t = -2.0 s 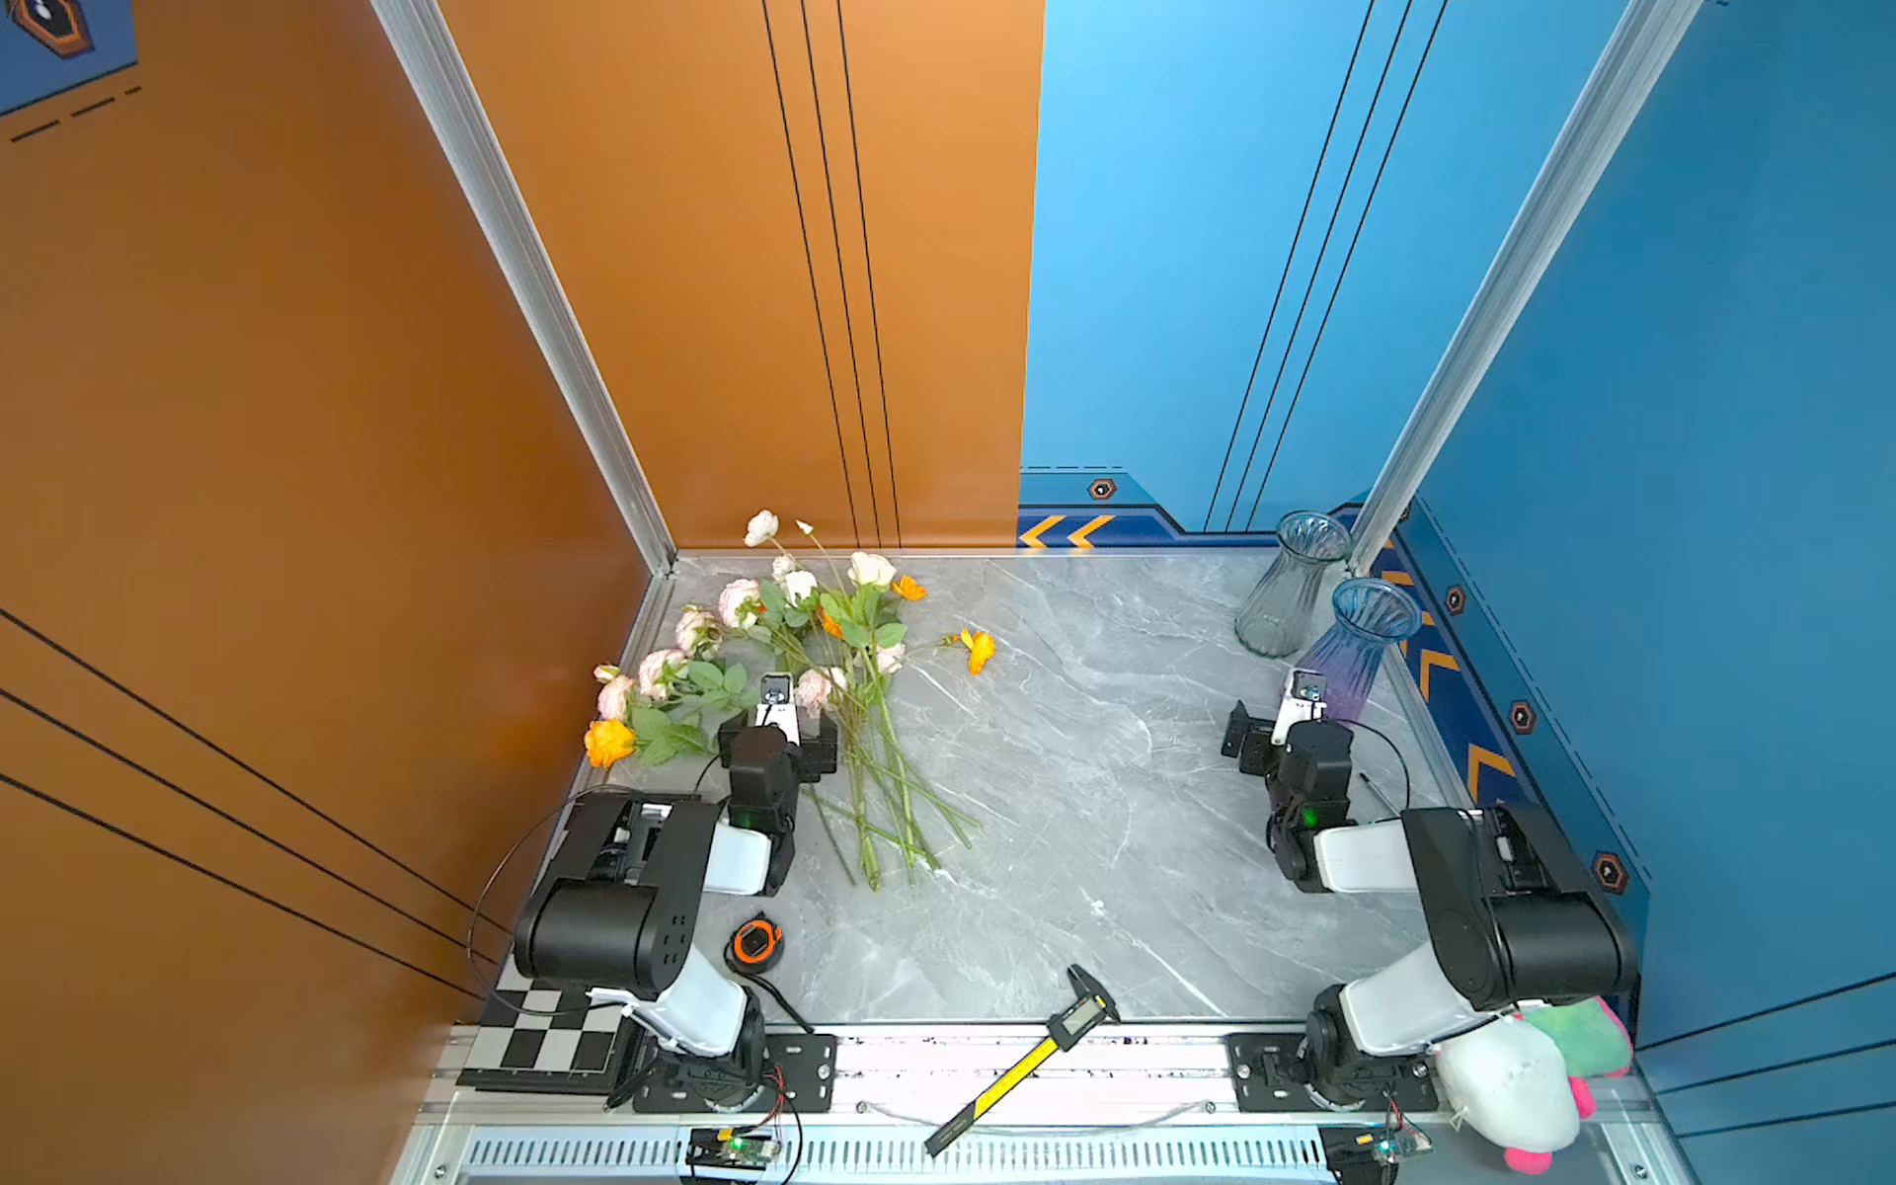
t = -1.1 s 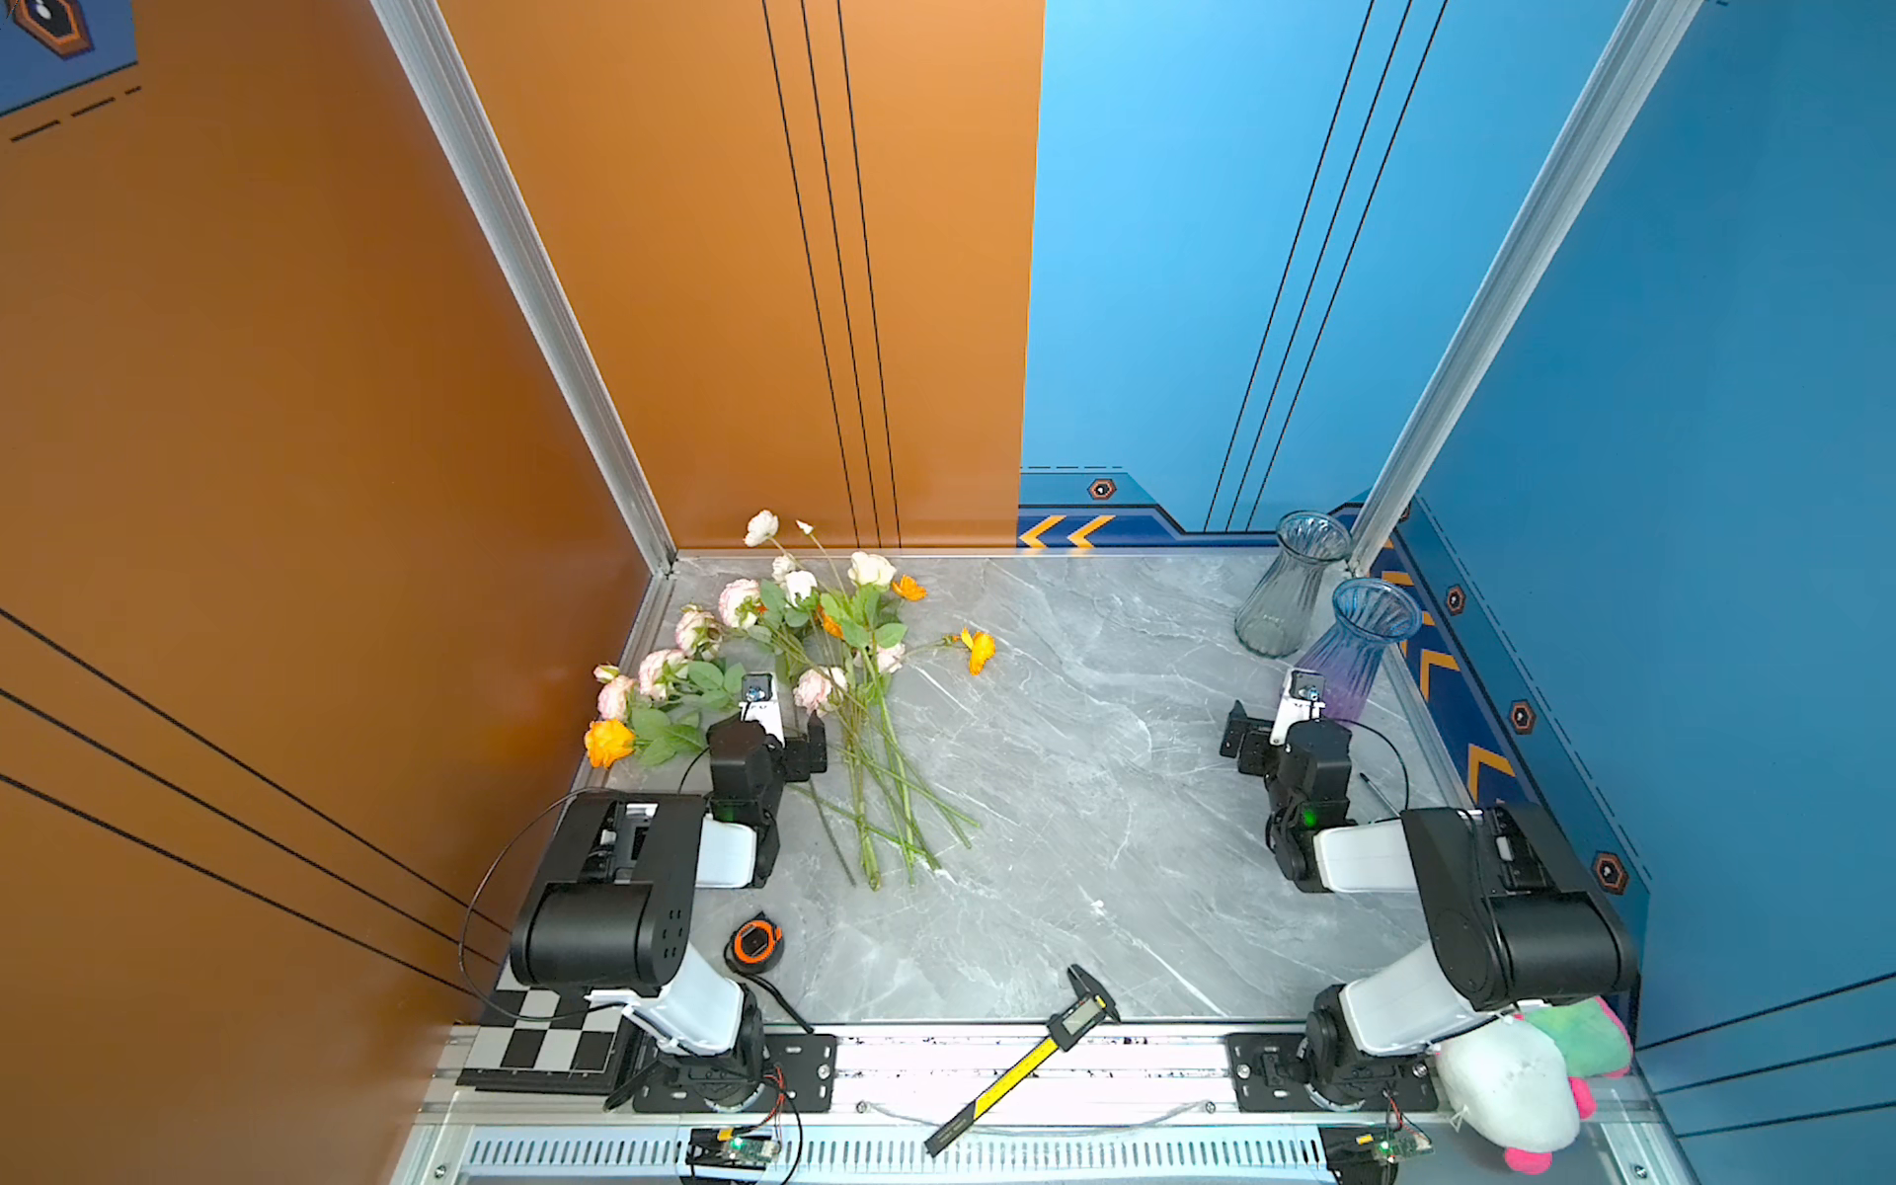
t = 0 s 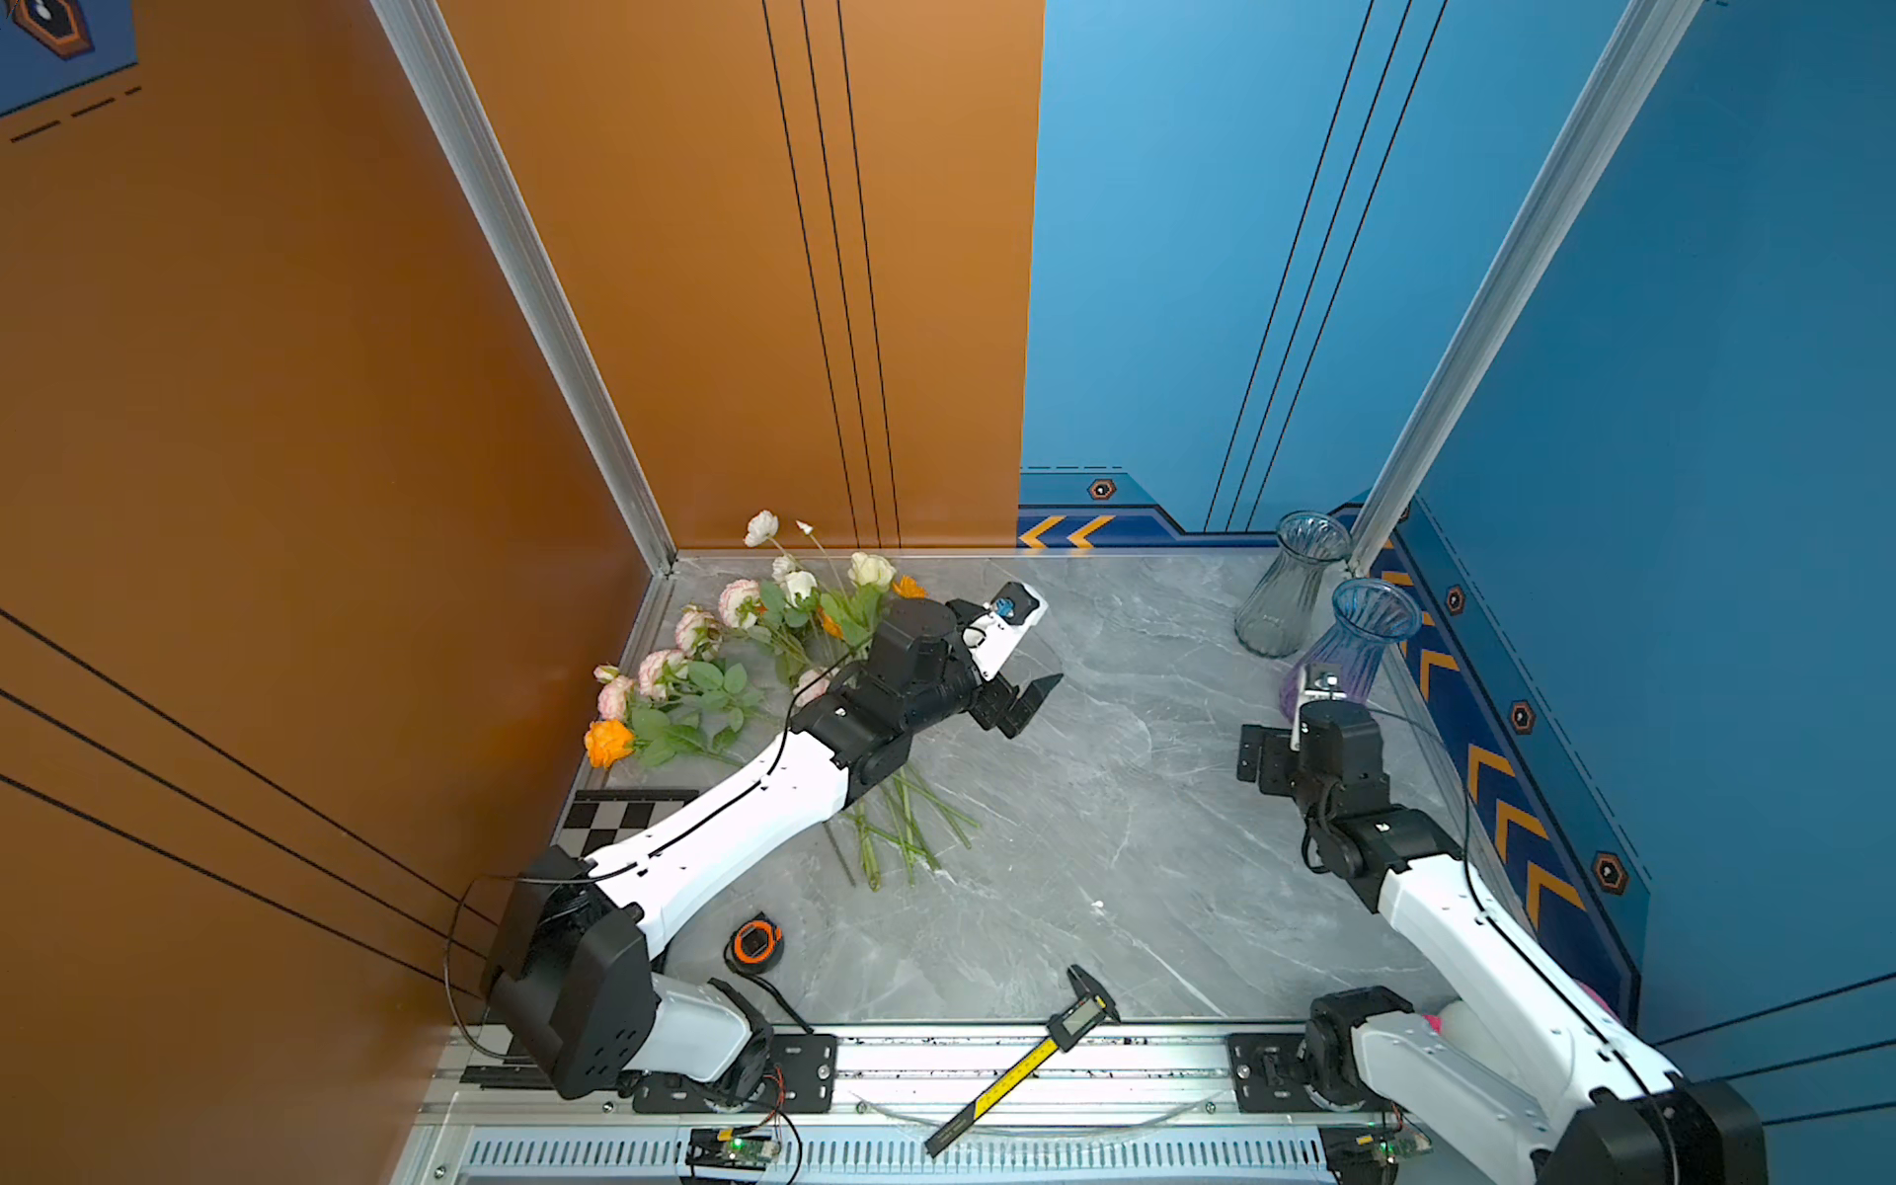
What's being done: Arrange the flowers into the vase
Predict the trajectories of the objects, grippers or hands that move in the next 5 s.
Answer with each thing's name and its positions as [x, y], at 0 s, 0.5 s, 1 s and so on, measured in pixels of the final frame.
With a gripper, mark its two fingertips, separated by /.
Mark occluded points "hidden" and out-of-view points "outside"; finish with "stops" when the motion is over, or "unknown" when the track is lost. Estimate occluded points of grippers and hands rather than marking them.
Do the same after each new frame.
blue and purple glass vase: [1348, 655] [1348, 655] [1348, 655] [1344, 654] [1339, 653] [1330, 656] [1256, 690] [1109, 726] [1063, 715] [1036, 731] [1038, 738]
robot's left gripper: [1004, 619]/[1060, 679] [1051, 668]/[1099, 736] [1060, 670]/[1106, 734] [1062, 667]/[1107, 733] [1059, 663]/[1104, 729] [1059, 661]/[1104, 728] [1033, 641]/[1079, 708] [973, 644]/[1008, 703] [946, 656]/[977, 708] [927, 648]/[962, 696] [924, 647]/[959, 694]
robot's right gripper: [1255, 730]/[1342, 739] [1351, 714]/[1432, 750] [1320, 682]/[1398, 702] [1318, 647]/[1394, 662] [1322, 632]/[1382, 642] [1322, 635]/[1375, 643] [1248, 629]/[1303, 626] [1074, 699]/[1116, 676] [1035, 690]/[1078, 669] [1009, 709]/[1053, 688] [1016, 727]/[1073, 699]

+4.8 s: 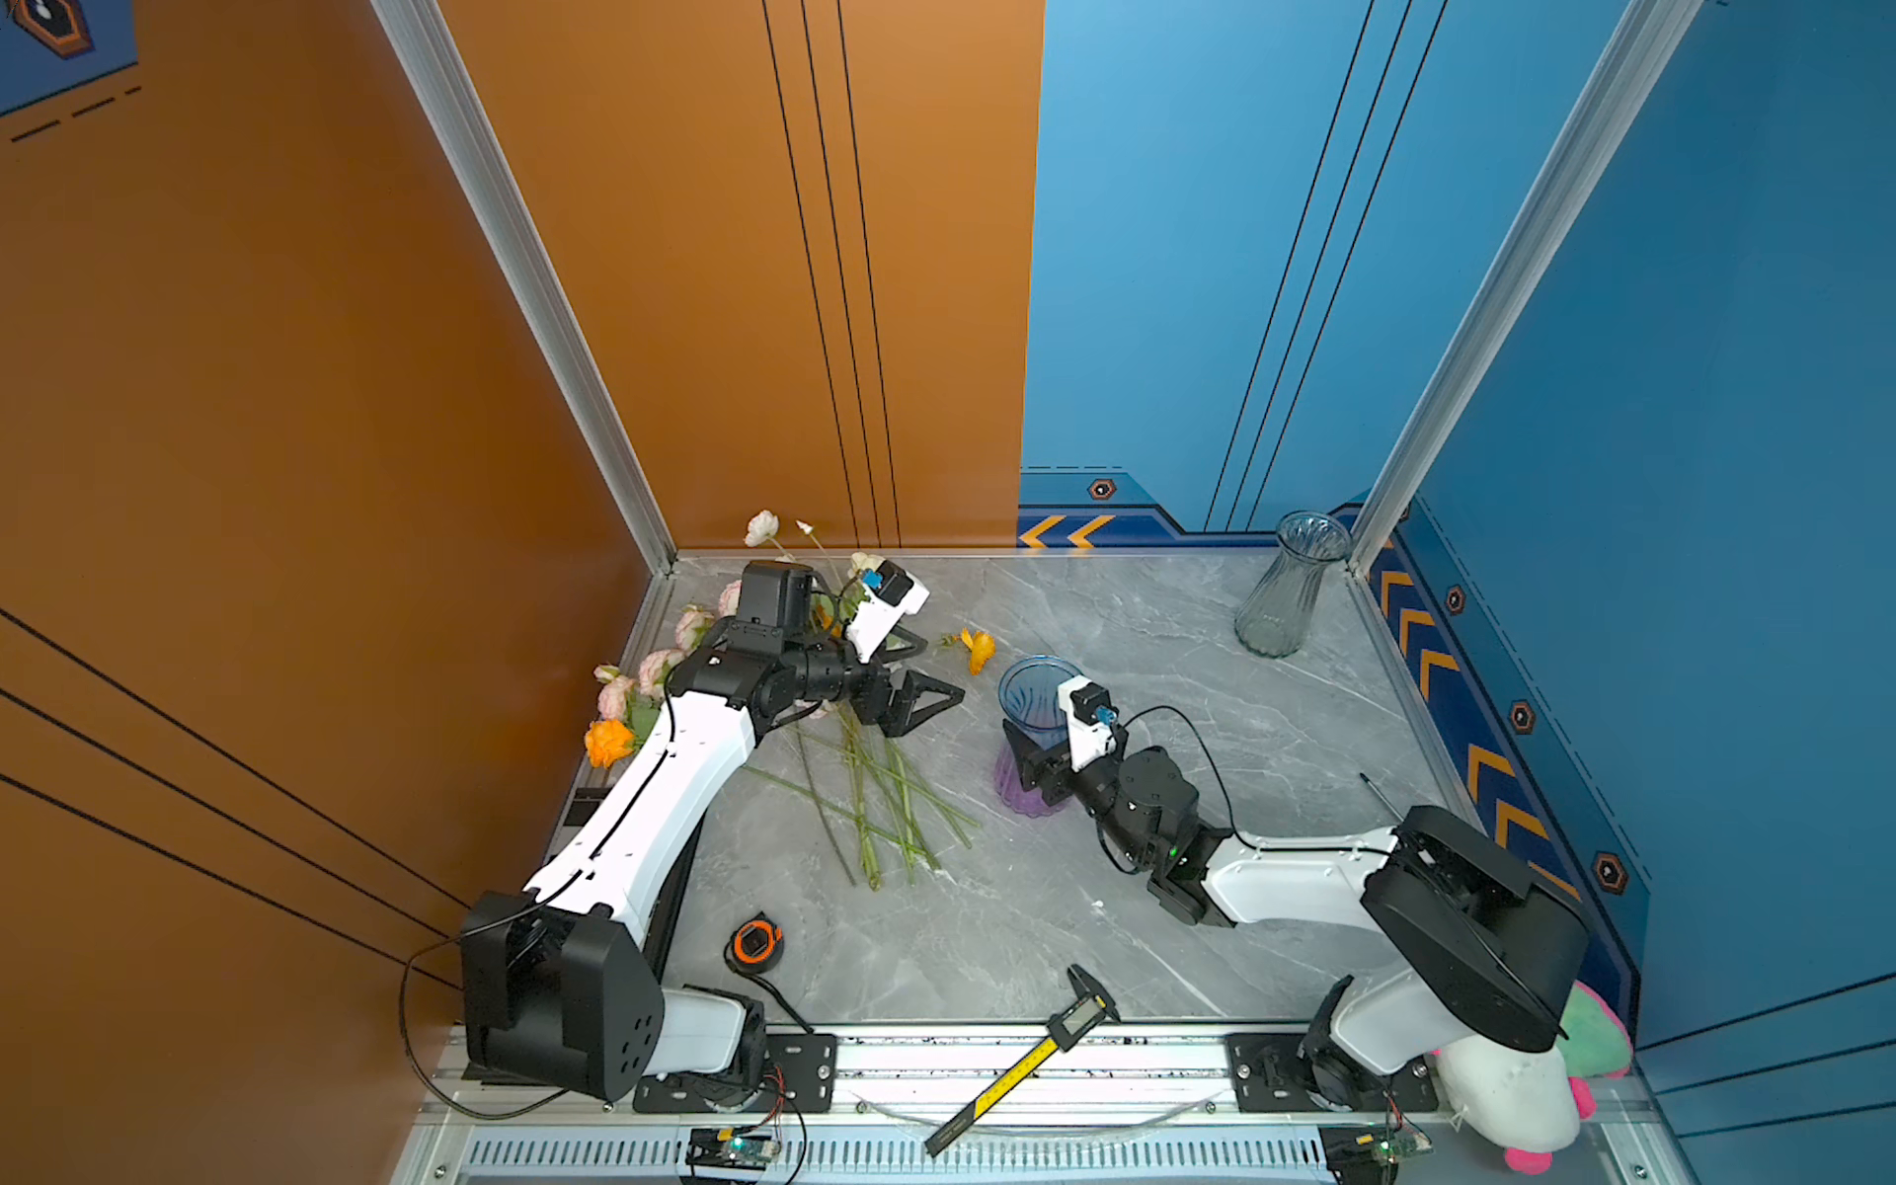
long-stemmed white rose: [838, 696] [838, 696] [838, 696] [838, 696] [838, 696] [838, 696] [846, 696] [827, 649] [850, 515] [932, 418] [994, 454]
robot's left gripper: [925, 647]/[960, 695] [912, 637]/[951, 684] [852, 602]/[913, 608] [804, 707]/[843, 692] [836, 715]/[859, 705] [837, 714]/[853, 706] [856, 724]/[861, 722] [837, 696]/[841, 695] [864, 576]/[868, 576] [958, 499]/[963, 500] [1009, 542]/[1013, 543]
robot's right gripper: [1007, 721]/[1062, 694] [1023, 767]/[1089, 729] [1115, 781]/[1192, 751] [1075, 685]/[1151, 650] [936, 781]/[990, 712] [921, 830]/[969, 752] [920, 833]/[966, 753] [931, 824]/[978, 747] [998, 750]/[1064, 685] [1060, 707]/[1129, 664] [1075, 743]/[1136, 689]

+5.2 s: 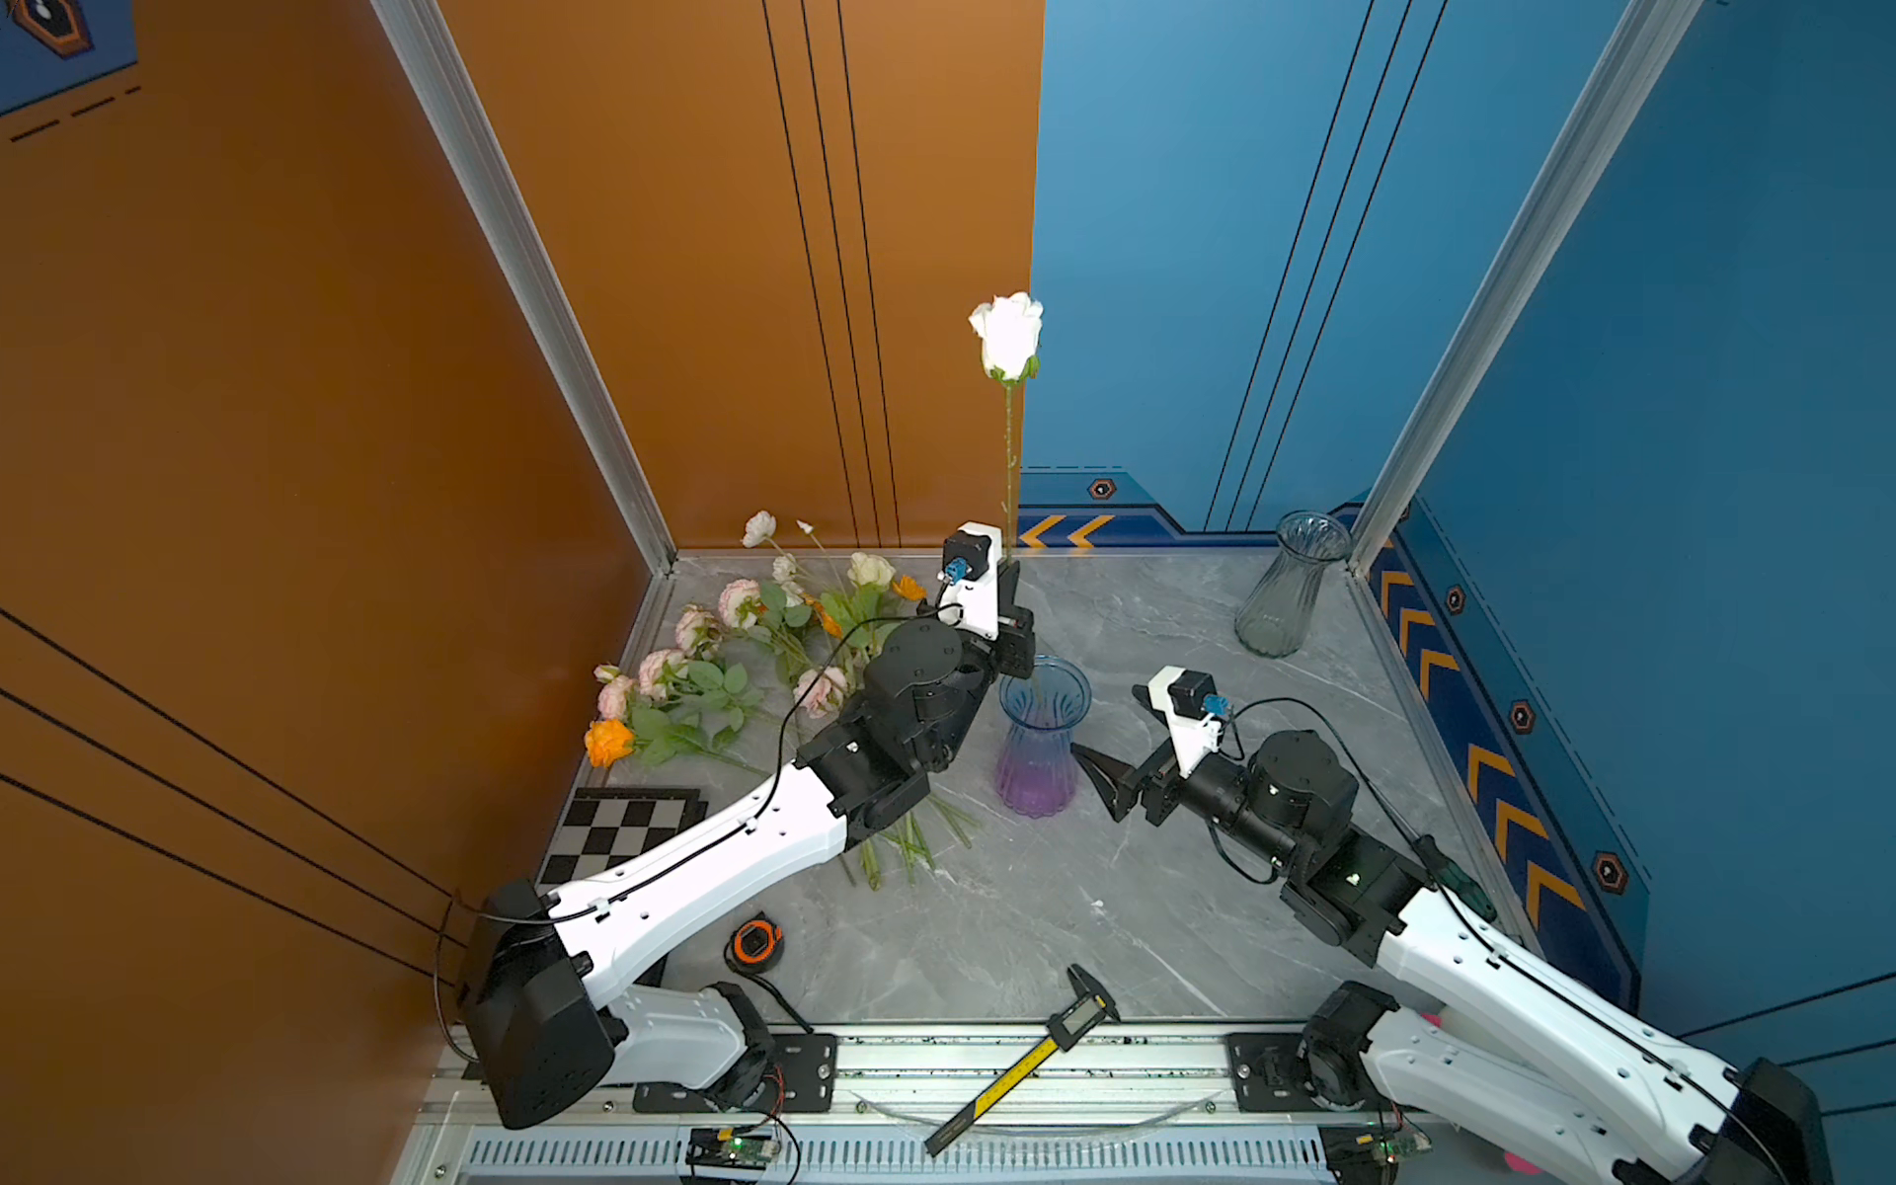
long-stemmed white rose: [1007, 483] [1045, 557] [1045, 597] [1031, 605] stops
pink rose spray with bud: [711, 723] [711, 723] [711, 723] [711, 723] [711, 723] [711, 723] [711, 723] [711, 723] [719, 713] [729, 658] [705, 613]
robot's left gripper: [1014, 567]/[1018, 568] [1038, 636]/[1044, 638] [1052, 664]/[1063, 668] [1026, 657]/[1054, 667] [872, 658]/[901, 653] [820, 758]/[836, 743] [823, 752]/[838, 737] [826, 750]/[839, 736] [831, 746]/[835, 741] [813, 731]/[816, 728] [811, 704]/[815, 702]
robot's right gripper: [1074, 747]/[1132, 692] [1068, 752]/[1125, 696] [1067, 752]/[1124, 697] [1064, 758]/[1120, 700] [1026, 825]/[1067, 742] [979, 908]/[1000, 810] stops

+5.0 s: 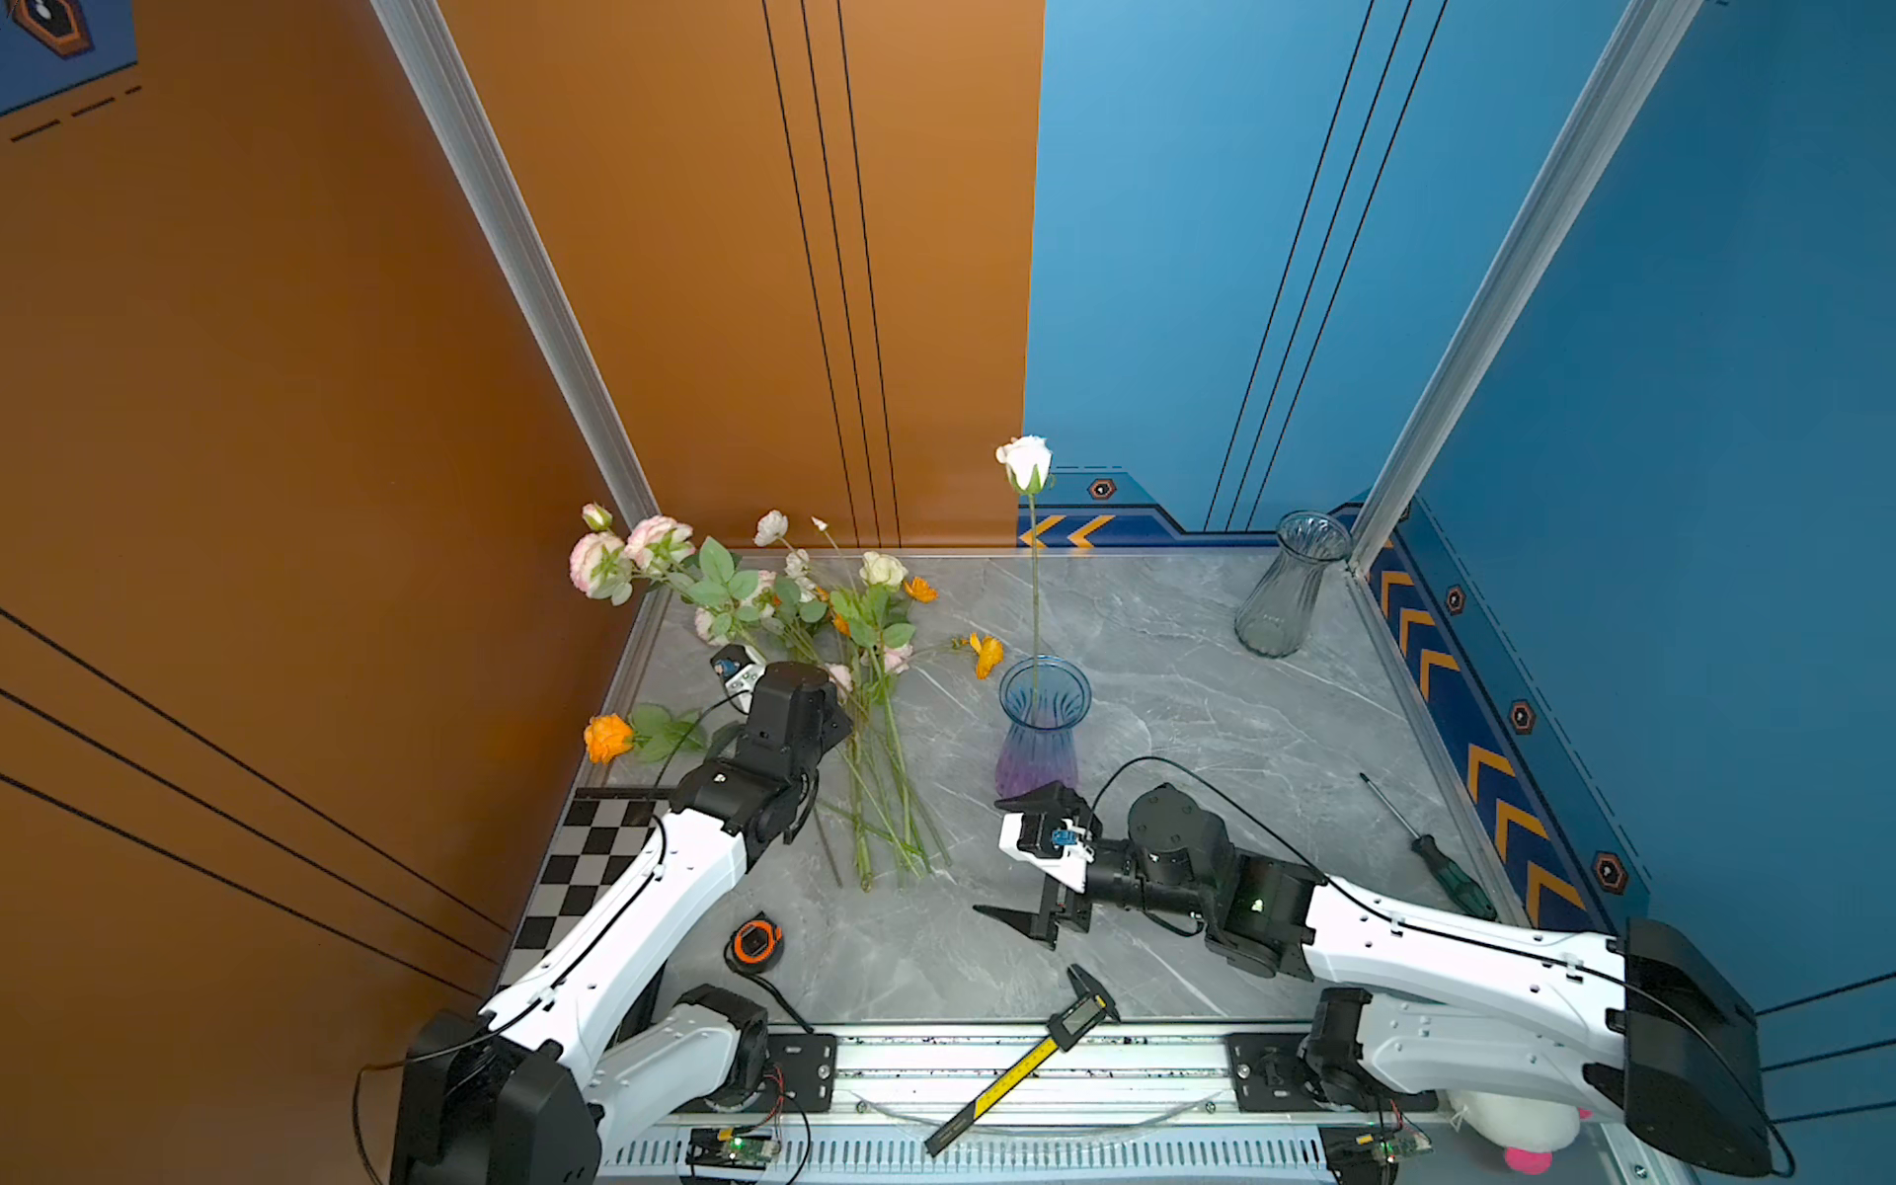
long-stemmed white rose: [1034, 610] [1034, 610] [1034, 610] [1034, 610] [1034, 610] [1035, 611] [1047, 620] [1065, 626] stops
pink rose spray with bud: [705, 613] [829, 394] [868, 278] [994, 314] [1102, 367] [1157, 451] [1147, 500] [1157, 530] [1148, 539] [1126, 535] [1117, 533]
robot's left gripper: [811, 704]/[815, 702] [897, 603]/[903, 603] [965, 525]/[970, 525] [1045, 524]/[1051, 524] [1092, 580]/[1097, 583] [1101, 626]/[1105, 629] [1086, 653]/[1090, 656] [1073, 667]/[1084, 675] [1046, 657]/[1073, 675] [865, 659]/[897, 657] [863, 740]/[879, 733]
robot's right gripper: [977, 906]/[997, 808] [1025, 857]/[1063, 764] [1066, 796]/[1122, 723] [1066, 792]/[1122, 722] [1067, 790]/[1124, 721] [1066, 790]/[1123, 721] [1066, 790]/[1122, 721] [1065, 790]/[1121, 721] [1064, 790]/[1121, 722] [1021, 832]/[1071, 751] [967, 871]/[1004, 782]

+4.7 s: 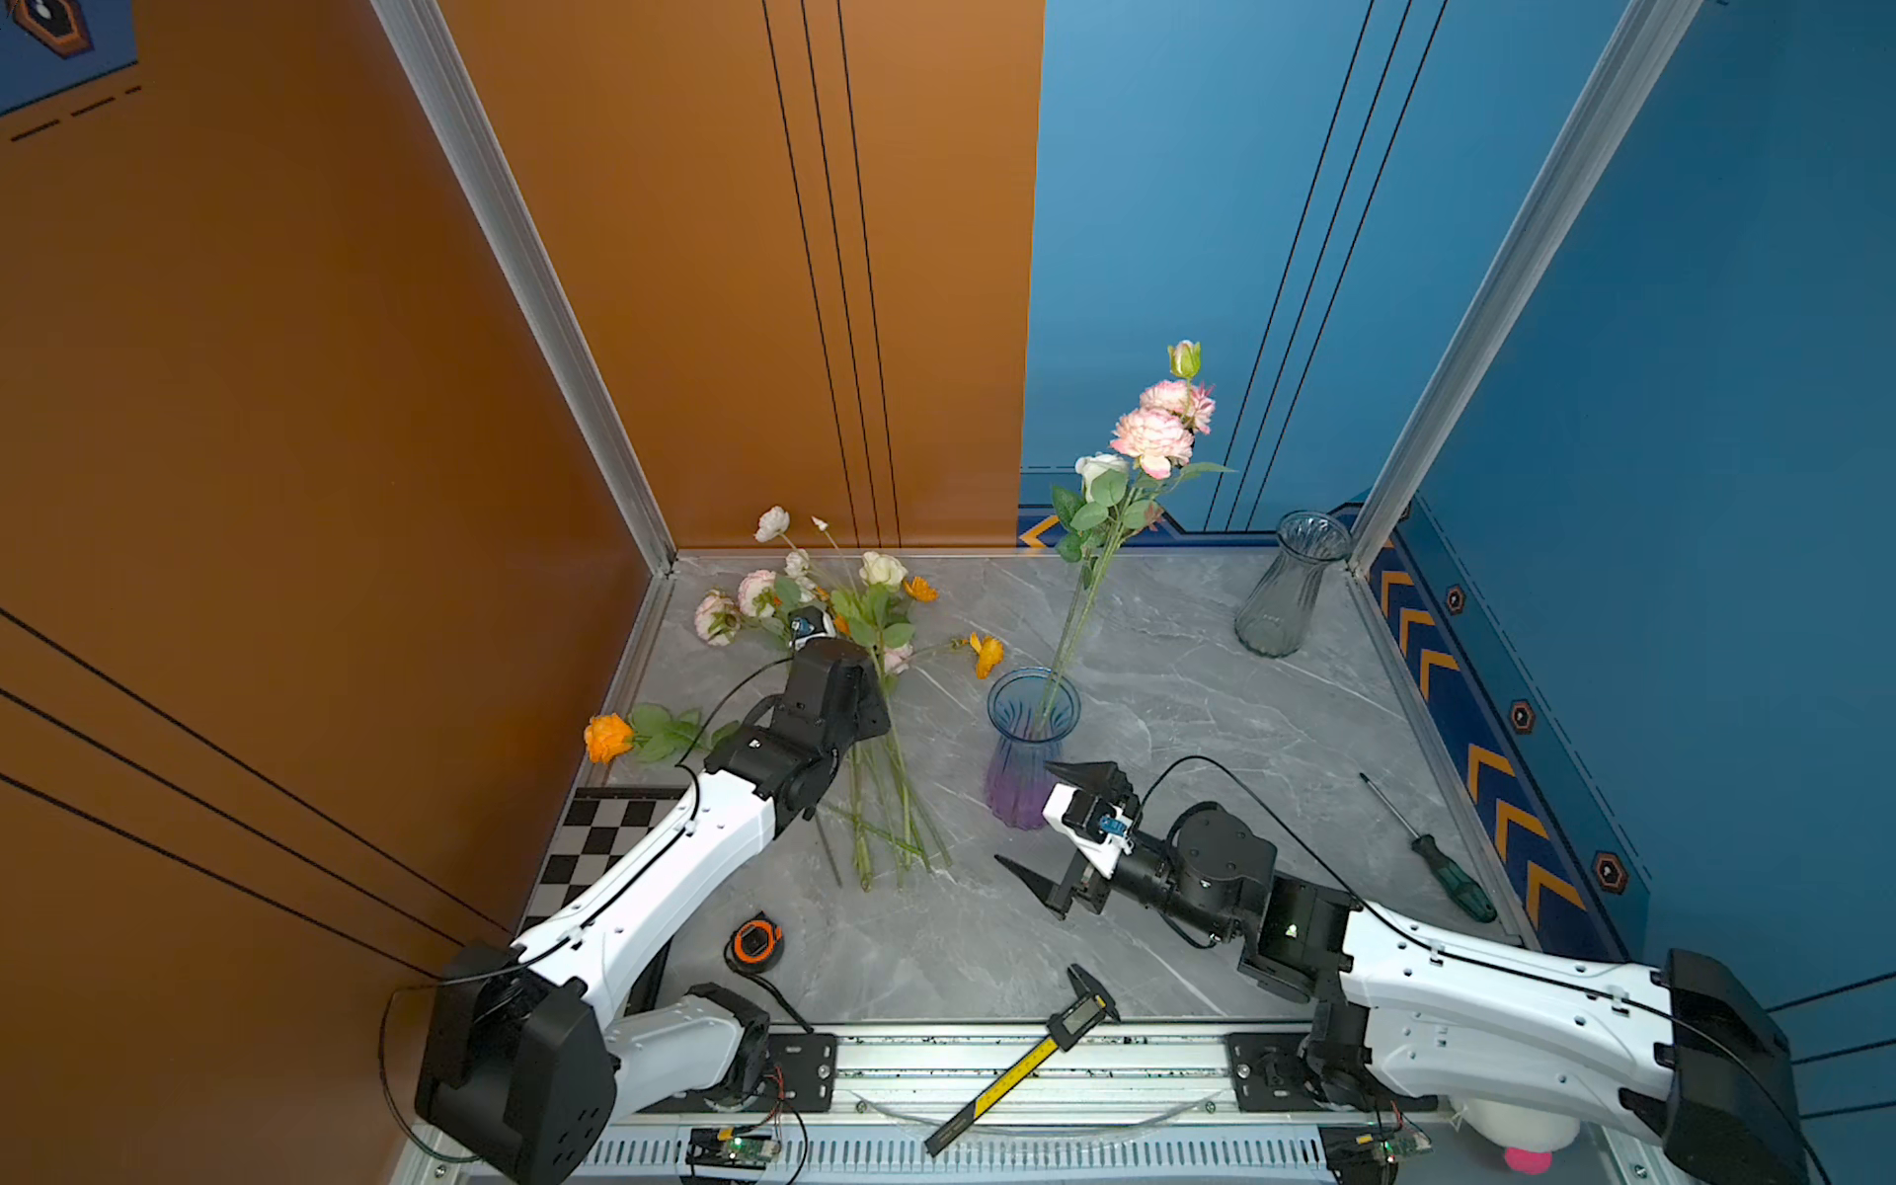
pink rose spray with bud: [806, 672] [806, 672] [806, 672] [806, 672] [782, 643] [812, 489] [833, 347] [845, 394] [857, 441] [898, 480] [933, 518]
robot's left gripper: [842, 692]/[867, 686] [867, 748]/[882, 741] [872, 742]/[885, 733] [874, 731]/[876, 729] [848, 706]/[851, 704] [890, 645]/[893, 644] [951, 571]/[955, 571] [994, 570]/[998, 570] [1004, 618]/[1008, 618] [1006, 651]/[1009, 651] [1016, 676]/[1023, 675]
robot's right gripper: [998, 855]/[1043, 767] [964, 885]/[997, 794] [966, 881]/[999, 790] [967, 880]/[1000, 788] [970, 874]/[1004, 783] [1002, 843]/[1044, 758] [1041, 810]/[1096, 736] stops

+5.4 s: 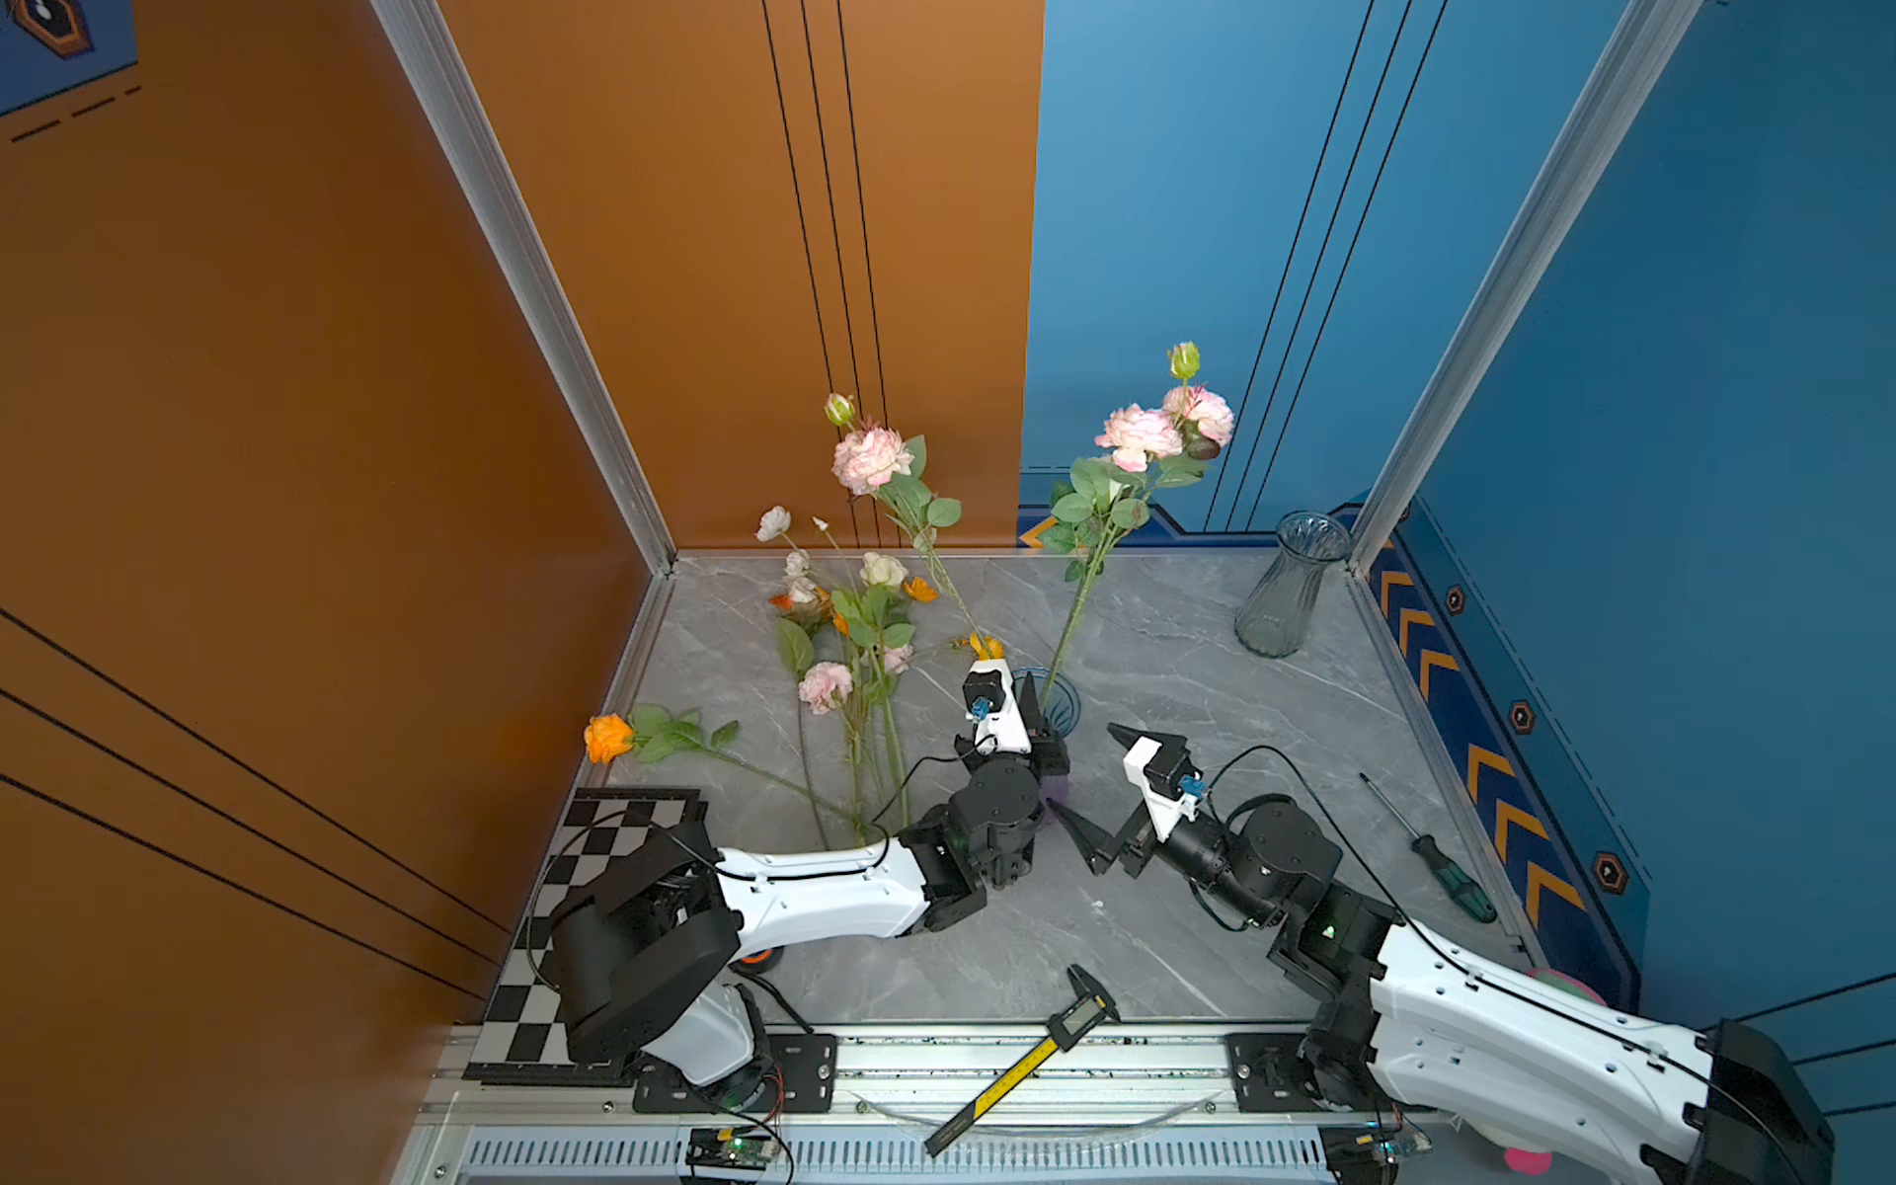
pink rose spray with bud: [921, 551] [975, 545] [956, 545] stops
robot's left gripper: [1014, 677]/[1031, 676] [1006, 678]/[1038, 676] [988, 667]/[1035, 668] [923, 655]/[971, 653] [843, 690]/[871, 679] [878, 695]/[894, 689] [881, 708]/[893, 703] [887, 706]/[890, 705] [878, 704]/[881, 703] [857, 694]/[861, 694] [868, 736]/[871, 736]
robot's right gripper: [1049, 800]/[1107, 730] [1049, 800]/[1107, 730] [1048, 801]/[1106, 730] [1022, 806]/[1081, 735] [980, 860]/[1021, 774] stops

